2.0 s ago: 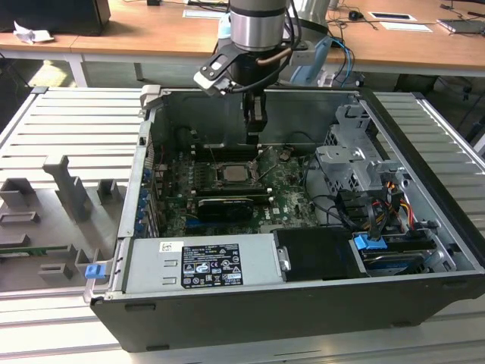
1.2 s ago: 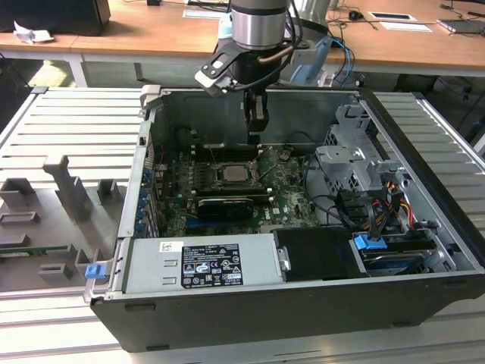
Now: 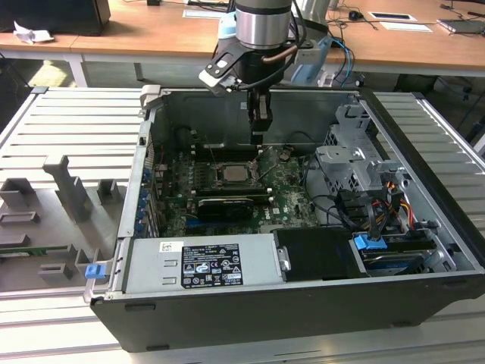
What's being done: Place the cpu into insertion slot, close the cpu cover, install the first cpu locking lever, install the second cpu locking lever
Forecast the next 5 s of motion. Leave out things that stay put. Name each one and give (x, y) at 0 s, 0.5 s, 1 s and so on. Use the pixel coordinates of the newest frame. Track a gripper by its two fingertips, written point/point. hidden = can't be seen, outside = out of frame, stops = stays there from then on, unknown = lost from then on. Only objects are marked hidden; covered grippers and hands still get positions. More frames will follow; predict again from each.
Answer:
gripper: (257, 146)/(256, 145) (259, 146)/(259, 146) (262, 146)/(262, 146) (268, 146)/(268, 145) (274, 146)/(274, 145) (277, 146)/(277, 145) (280, 146)/(280, 145) (283, 146)/(283, 145) (287, 146)/(287, 145) (291, 147)/(291, 146) (290, 151)/(290, 150)

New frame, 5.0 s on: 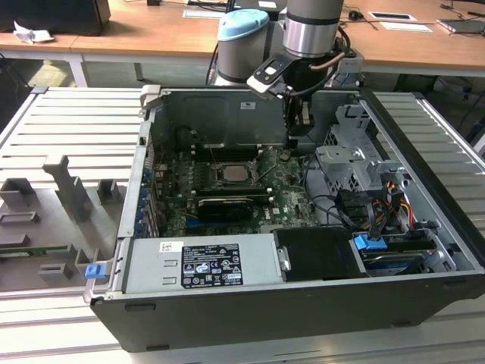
gripper: (290, 151)/(290, 150) (290, 153)/(290, 153) (290, 154)/(290, 154) (290, 156)/(290, 156) (290, 158)/(290, 158) (289, 159)/(289, 159) (289, 161)/(289, 161) (289, 162)/(289, 162) stops

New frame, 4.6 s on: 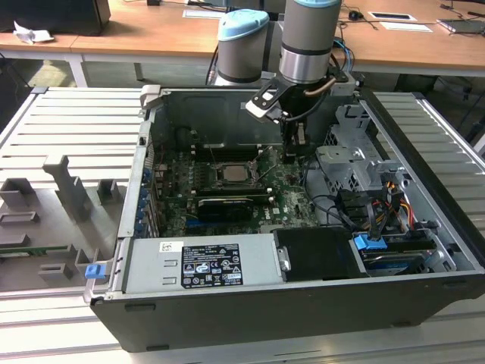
gripper: (288, 165)/(288, 165) (288, 166)/(288, 166) (288, 167)/(288, 167) (288, 168)/(288, 168) (288, 168)/(287, 167) (288, 167)/(288, 166) (288, 166)/(288, 166) (285, 167)/(285, 166) (284, 165)/(283, 165) (282, 164)/(282, 164) (278, 164)/(278, 164)

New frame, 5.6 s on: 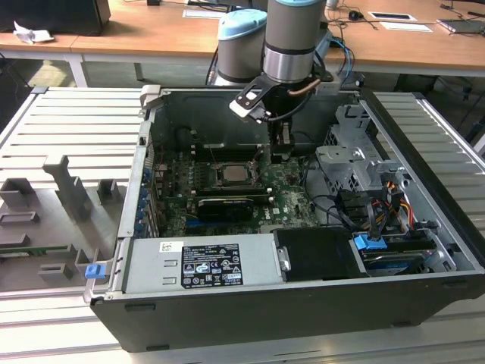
metal CPU socket cover: (261, 161) (259, 160) (259, 160) (257, 159) (256, 159) (254, 159) (251, 160) (241, 168) (236, 173) stops
gripper: (275, 164)/(275, 164) (273, 164)/(273, 164) (271, 164)/(271, 164) (268, 165)/(268, 164) (267, 165)/(267, 164) (265, 165)/(265, 164) (263, 165)/(263, 164) (262, 165)/(262, 164) (260, 165)/(260, 164) (258, 165)/(258, 164) (256, 165)/(256, 165)

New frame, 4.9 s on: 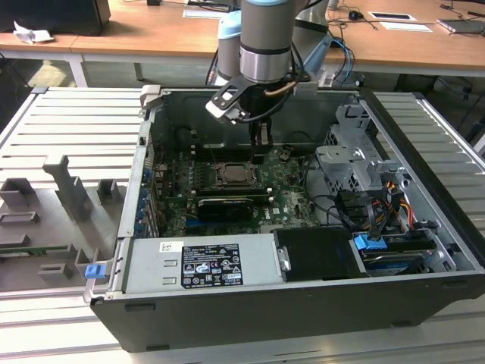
gripper: (257, 165)/(257, 165) (252, 166)/(252, 165) (247, 166)/(247, 165) (243, 166)/(243, 165) (242, 166)/(242, 165) (242, 166)/(241, 165) (242, 165)/(242, 165) (242, 164)/(242, 164) (242, 164)/(242, 164) (242, 164)/(242, 163) (242, 157)/(242, 156)

